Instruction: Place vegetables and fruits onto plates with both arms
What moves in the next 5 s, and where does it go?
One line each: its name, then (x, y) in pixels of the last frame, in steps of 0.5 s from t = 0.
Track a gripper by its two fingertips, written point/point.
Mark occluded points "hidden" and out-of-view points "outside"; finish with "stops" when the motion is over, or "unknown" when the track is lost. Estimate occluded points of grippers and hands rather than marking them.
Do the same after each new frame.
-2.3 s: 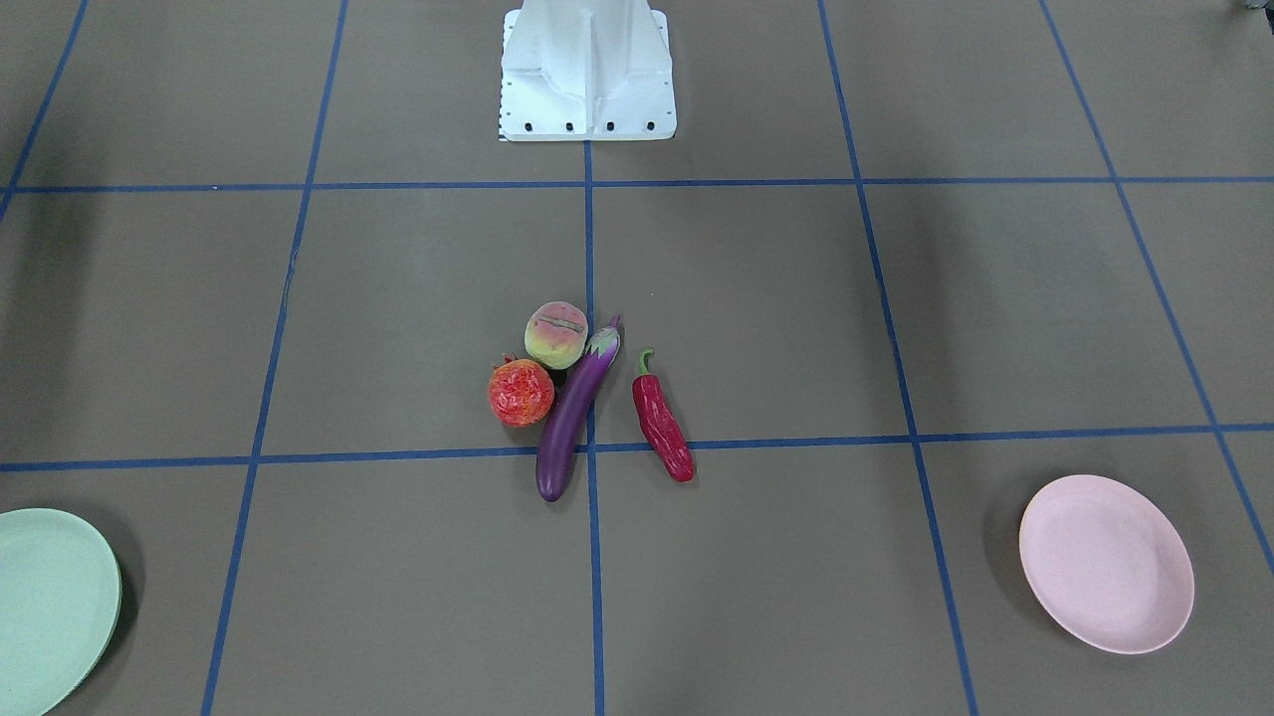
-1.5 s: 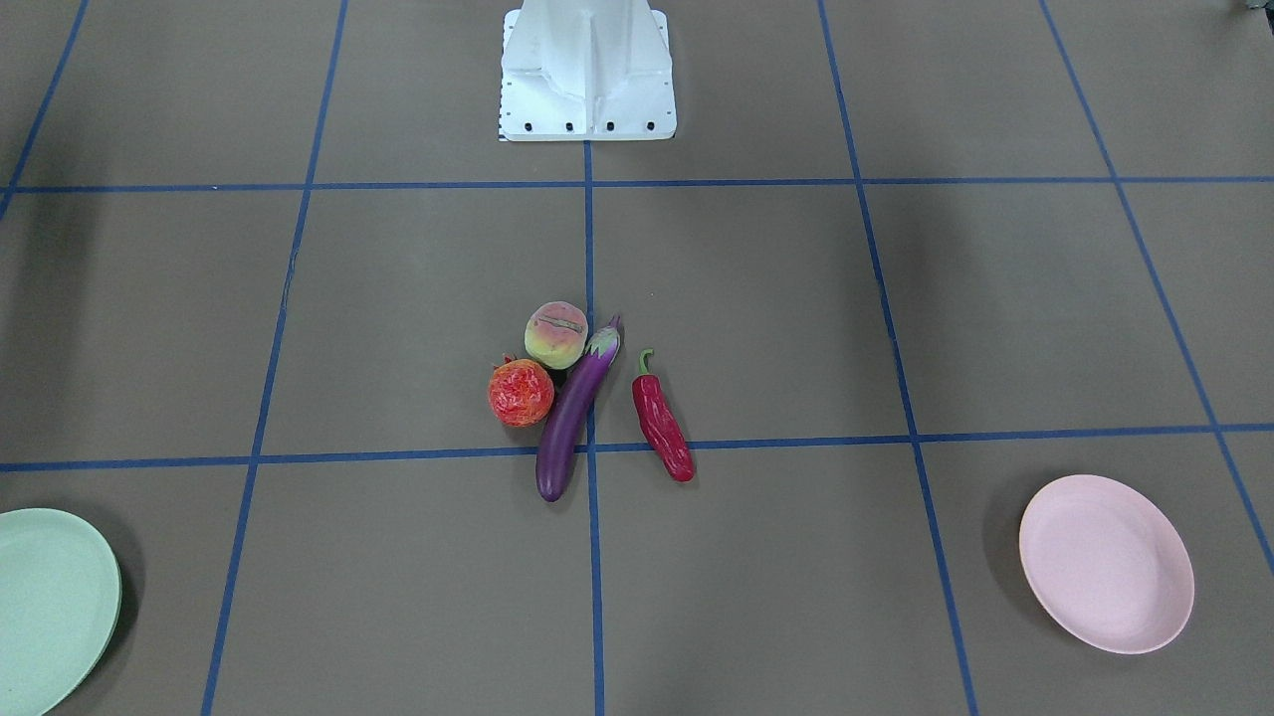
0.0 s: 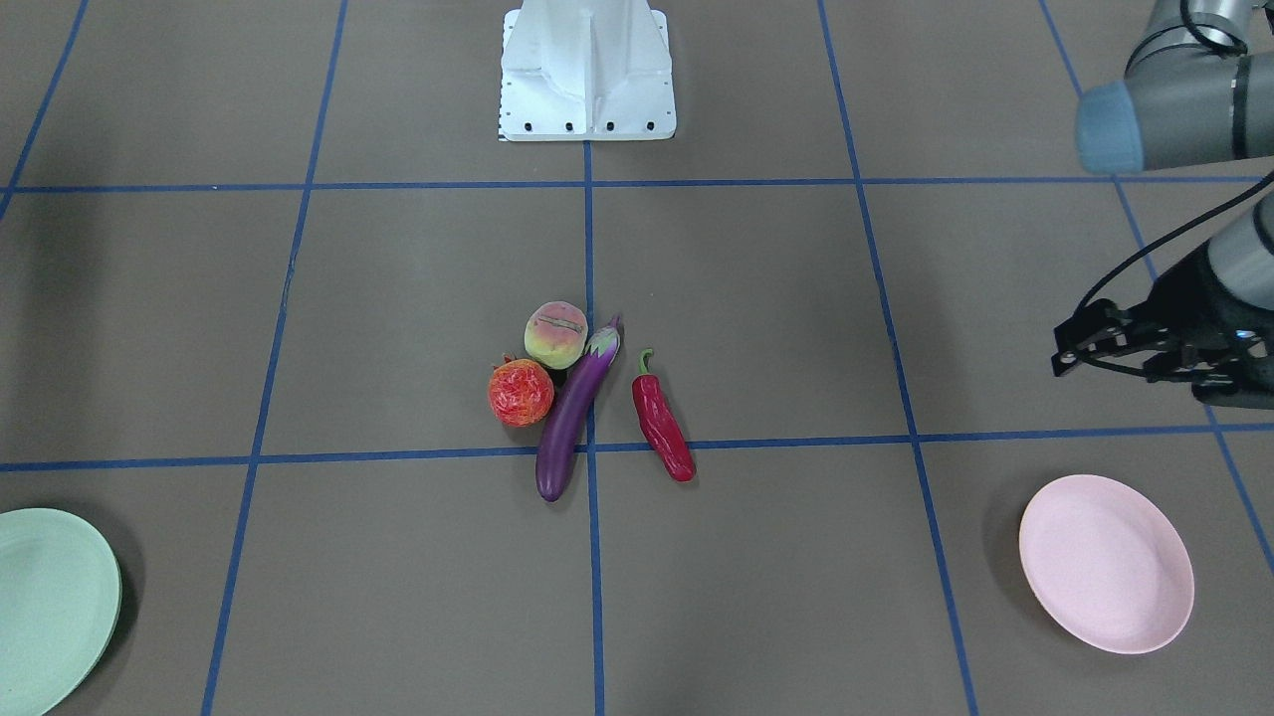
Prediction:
red chili pepper: (663, 420) (663, 420) (663, 420) (664, 420) (666, 421) (668, 421) (731, 453) (816, 495) (971, 545) (1137, 596) (1143, 597)
robot's left gripper: (1146, 376)/(1059, 368) (896, 363)/(817, 370) (734, 386)/(662, 398) (699, 410)/(631, 423) (683, 417)/(636, 425) (671, 418)/(644, 423) (691, 429)/(662, 435) (797, 483)/(766, 488) (986, 555)/(953, 557) (1132, 593)/(1097, 595) (1157, 602)/(1123, 602)
robot's right gripper: outside outside outside outside outside outside outside (85, 378)/outside (329, 412)/(243, 403) (478, 426)/(395, 409) (529, 422)/(449, 404)

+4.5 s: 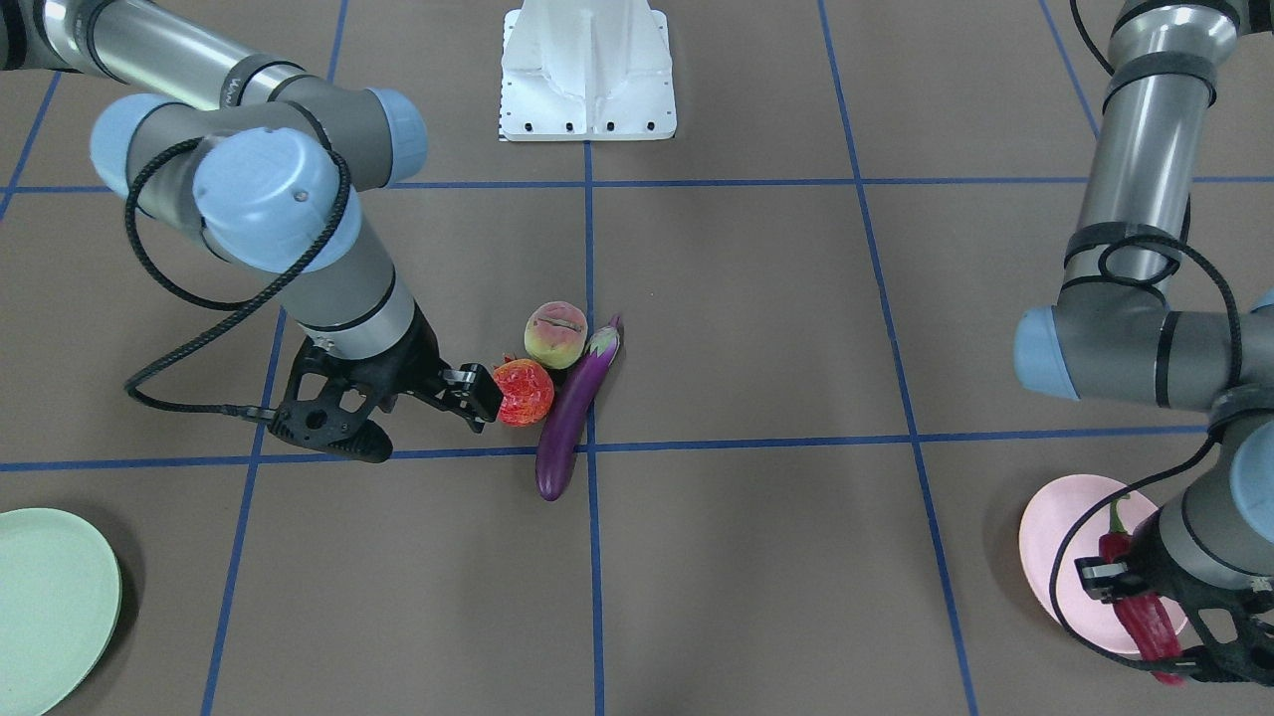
red pomegranate: (520, 392) (520, 392) (520, 392) (520, 392) (520, 392) (520, 392) (520, 392) (512, 391) (479, 390) (355, 420) (198, 462)
robot's left gripper: (1134, 594)/(1099, 595) (1156, 602)/(1123, 602) (1174, 600)/(1117, 600) (1206, 605)/(1112, 606) (1208, 614)/(1110, 614) (1189, 591)/(1091, 589) (1184, 568)/(1085, 567) (1177, 555)/(1076, 555) (1066, 541)/(970, 542) (793, 460)/(707, 460) (651, 434)/(571, 430)
robot's right gripper: (480, 426)/(397, 409) (530, 422)/(450, 404) (550, 405)/(474, 388) (552, 399)/(479, 383) (551, 398)/(479, 382) (552, 403)/(484, 388) (557, 405)/(489, 392) (553, 403)/(495, 392) (529, 394)/(469, 385) (369, 420)/(304, 411) (185, 461)/(108, 458)

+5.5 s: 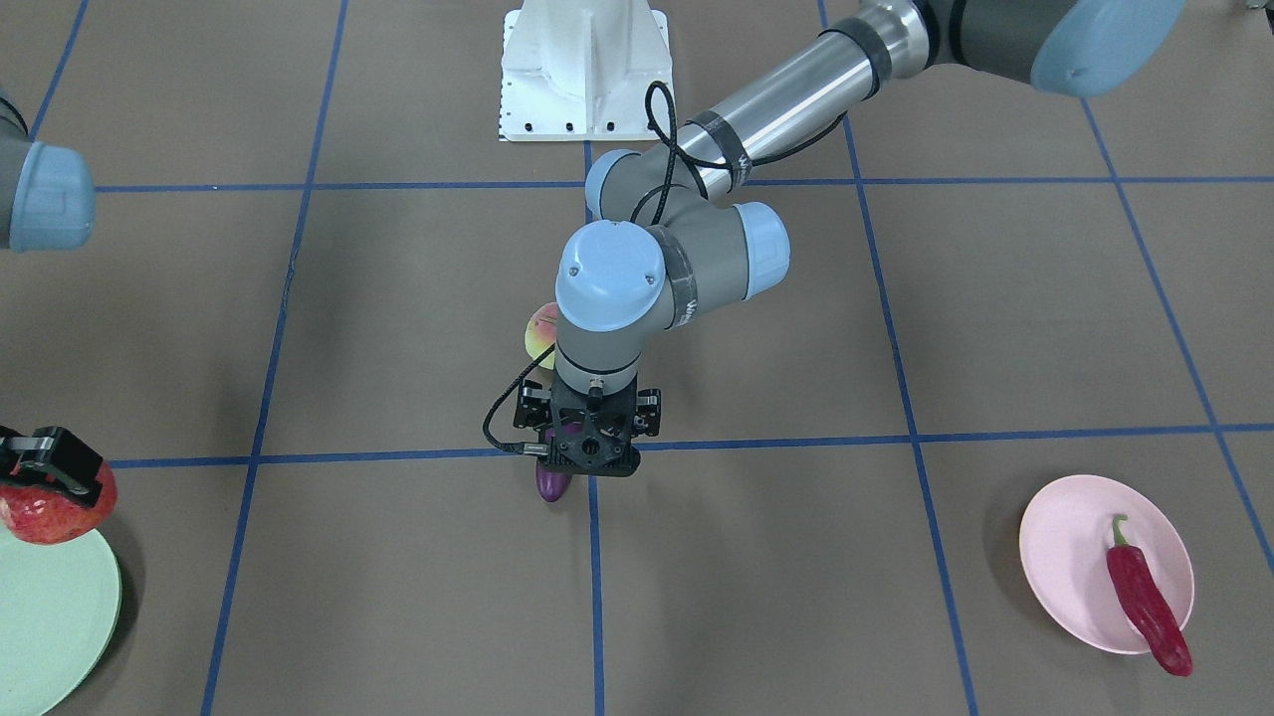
red pomegranate: (56, 499) (35, 518) (15, 537) (4, 557) (9, 579) (15, 601) (25, 588) (37, 564) (44, 551) stops
purple eggplant: (573, 412) (573, 413) (572, 415) (614, 438) (730, 498) (845, 559) (969, 581) (1097, 590) (1139, 588) (1102, 579) (1089, 579)
robot's left gripper: (617, 441)/(542, 434) (604, 432)/(532, 423) (589, 431)/(541, 426) (596, 452)/(563, 451) (675, 510)/(638, 508) (830, 581)/(789, 576) (1054, 644)/(1009, 640) (1177, 643)/(1134, 641) (1139, 619)/(1101, 618) (1136, 605)/(1069, 603) (1198, 620)/(1092, 610)
robot's right gripper: (89, 500)/(4, 500) (39, 524)/outside (3, 560)/outside outside outside (38, 597)/outside (103, 565)/(9, 568) (205, 490)/(115, 479) (327, 421)/(242, 404) (420, 370)/(337, 353) (527, 329)/(448, 314)

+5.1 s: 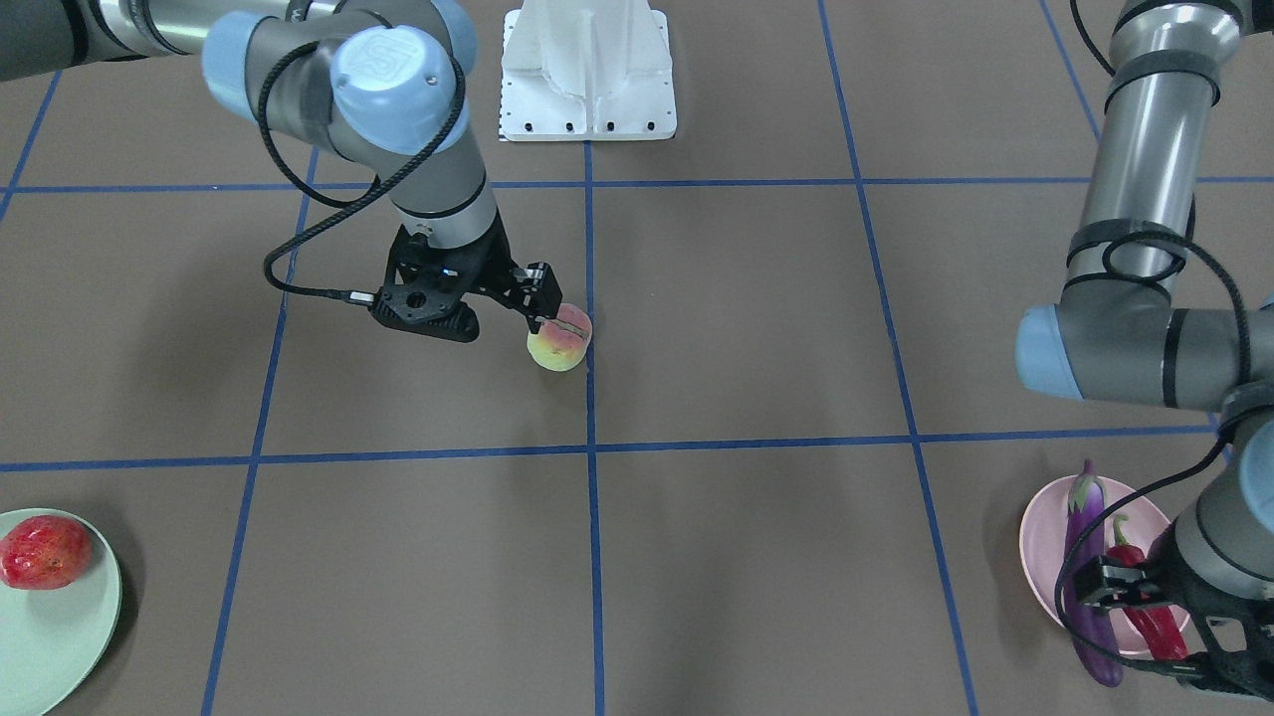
yellow-pink peach: (557, 336) (557, 336) (557, 336) (557, 336) (547, 341) (506, 359) (465, 378) hidden hidden hidden hidden
robot's left gripper: (1203, 618)/(1096, 607) (1235, 588)/(1117, 569) (1248, 575)/(1127, 555) (1251, 574)/(1130, 555) (1251, 574)/(1130, 555) (1249, 574)/(1128, 554) (1236, 554)/(1117, 532) (1223, 467)/(1113, 444) (1267, 414)/(1163, 393) outside/(1215, 366) outside/(1222, 364)
robot's right gripper: (536, 329)/(458, 314) (576, 338)/(503, 324) (595, 342)/(524, 330) (594, 346)/(525, 334) (596, 346)/(528, 335) (592, 351)/(533, 341) (507, 381)/(437, 370) (205, 464)/(114, 466) outside outside outside

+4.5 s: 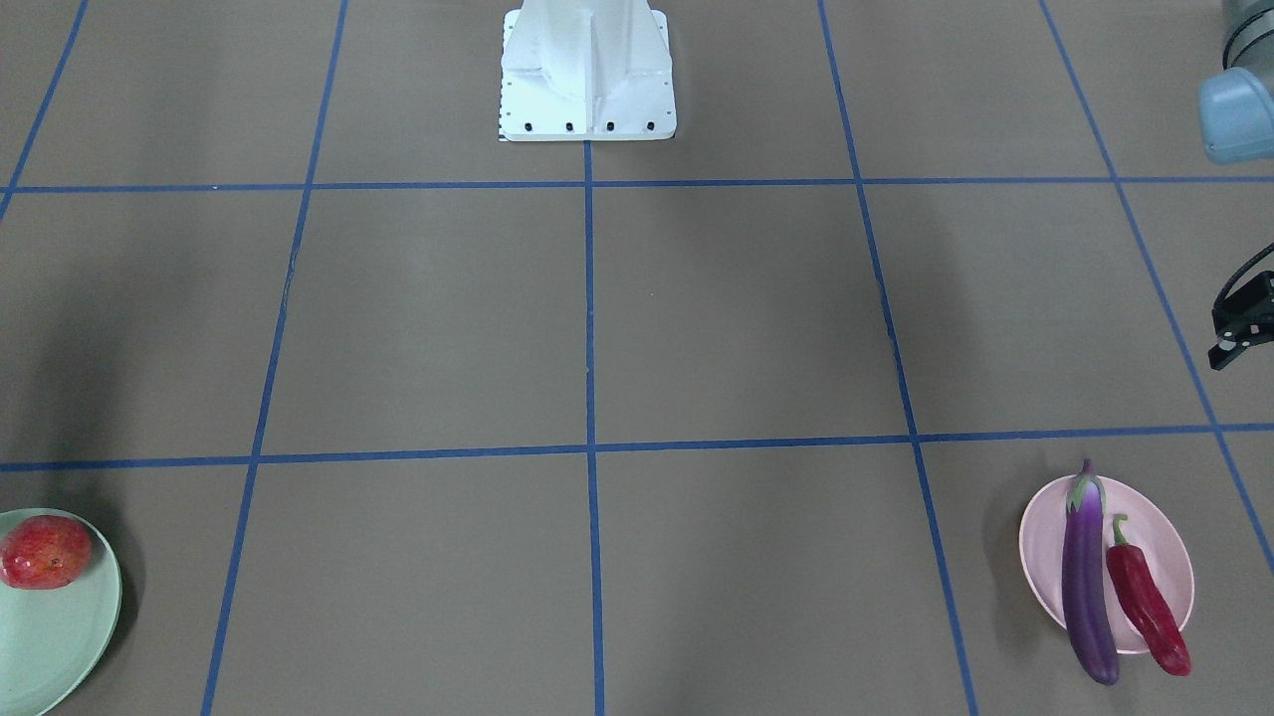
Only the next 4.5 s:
robot's left gripper: outside/(1215, 366) outside/(1222, 364) outside/(1226, 365) outside/(1254, 354) outside outside outside outside stops

